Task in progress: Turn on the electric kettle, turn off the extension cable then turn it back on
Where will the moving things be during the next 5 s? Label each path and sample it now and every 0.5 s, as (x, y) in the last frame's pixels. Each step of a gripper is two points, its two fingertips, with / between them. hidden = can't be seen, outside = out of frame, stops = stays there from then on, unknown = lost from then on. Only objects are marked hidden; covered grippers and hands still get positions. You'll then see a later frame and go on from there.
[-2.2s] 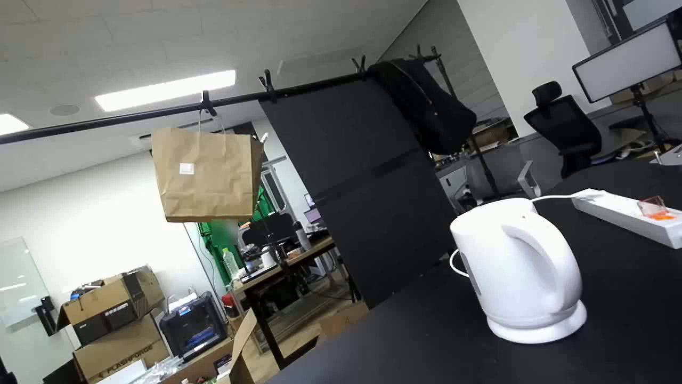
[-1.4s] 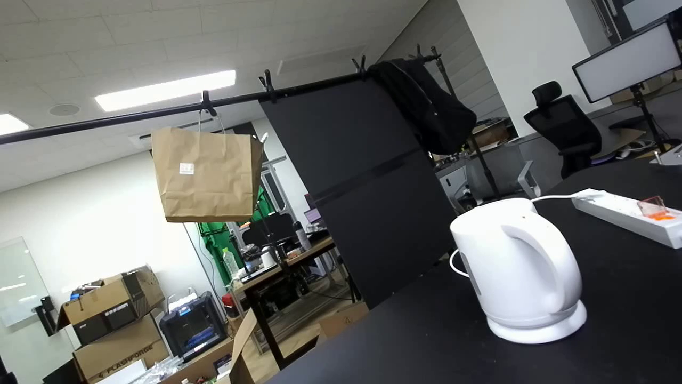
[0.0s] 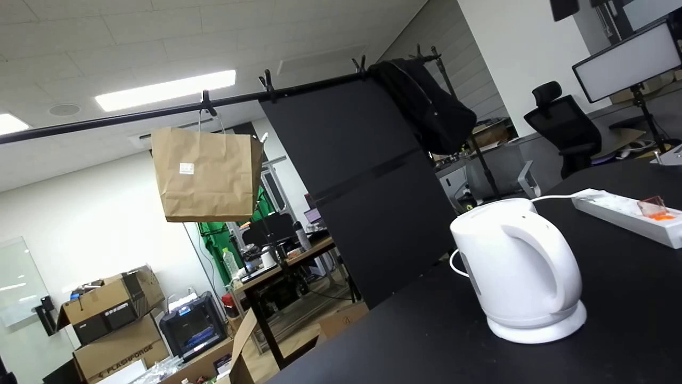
black robot gripper: (566, 17)/(603, 3) (541, 43)/(577, 30) (540, 45)/(576, 32) (532, 62)/(567, 49) (515, 105)/(540, 95) (502, 157)/(512, 152) (509, 180)/(514, 178) (527, 188)/(532, 185) (541, 196)/(547, 193) (547, 206)/(553, 203) (542, 213)/(547, 210)

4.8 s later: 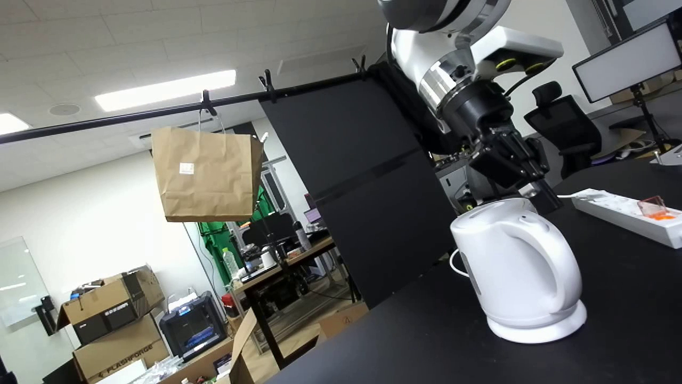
black robot gripper: (550, 211)/(555, 208) (531, 217)/(536, 214) (534, 222)/(539, 220) (535, 223)/(541, 221) (539, 226)/(545, 223) (545, 229)/(551, 226) (526, 193)/(532, 190) (515, 150)/(521, 148) (550, 151)/(555, 149) (570, 159)/(576, 157) (573, 161)/(579, 159)

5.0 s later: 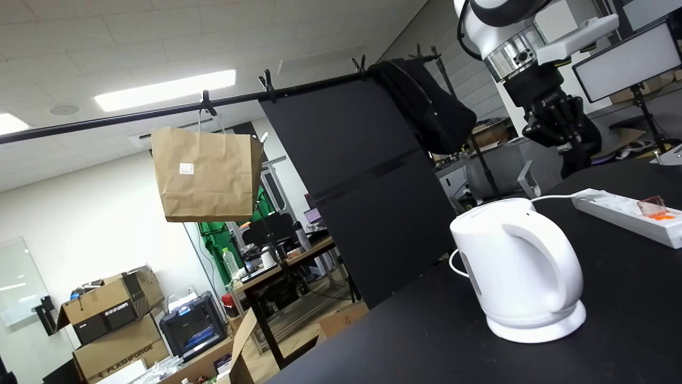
black robot gripper: (573, 161)/(579, 159) (593, 169)/(599, 167) (617, 181)/(623, 179) (628, 187)/(635, 185) (638, 191)/(644, 190) (659, 202)/(665, 201) (665, 212)/(672, 211) (660, 216)/(666, 215) stops

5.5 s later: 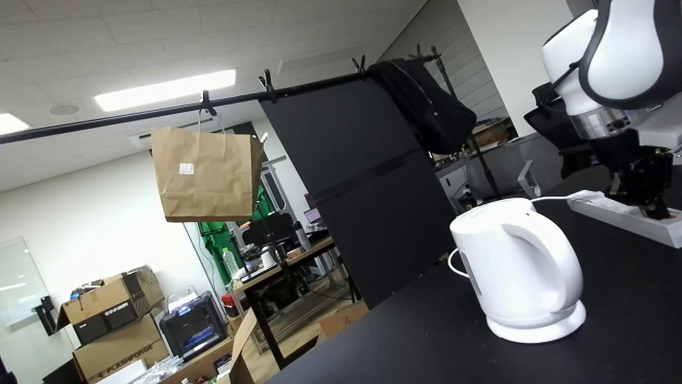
black robot gripper: (658, 219)/(664, 218) (637, 203)/(643, 202) (617, 188)/(623, 187) (617, 176)/(623, 175) (620, 165)/(627, 164) (632, 169)/(639, 168) (645, 175)/(652, 174) (658, 186)/(664, 185) (658, 202)/(664, 201) (653, 211)/(659, 210) (652, 218)/(659, 217)

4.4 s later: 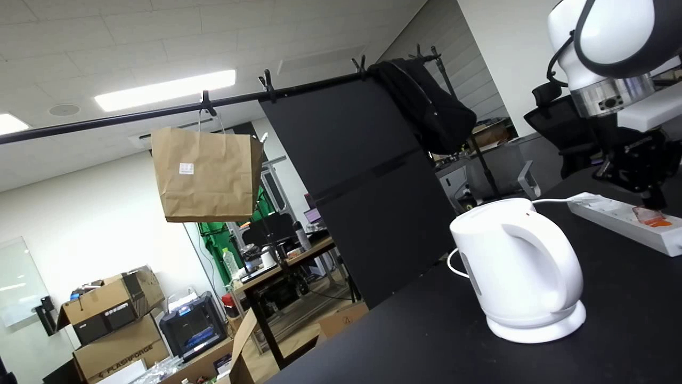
black robot gripper: (653, 209)/(660, 208) (652, 217)/(659, 216) (653, 222)/(660, 221) (658, 225)/(664, 224) (659, 225)/(665, 224) (660, 224)/(666, 223) (660, 223)/(666, 222) (653, 220)/(660, 219) (637, 211)/(644, 210) (620, 201)/(628, 201) (606, 185)/(620, 183)

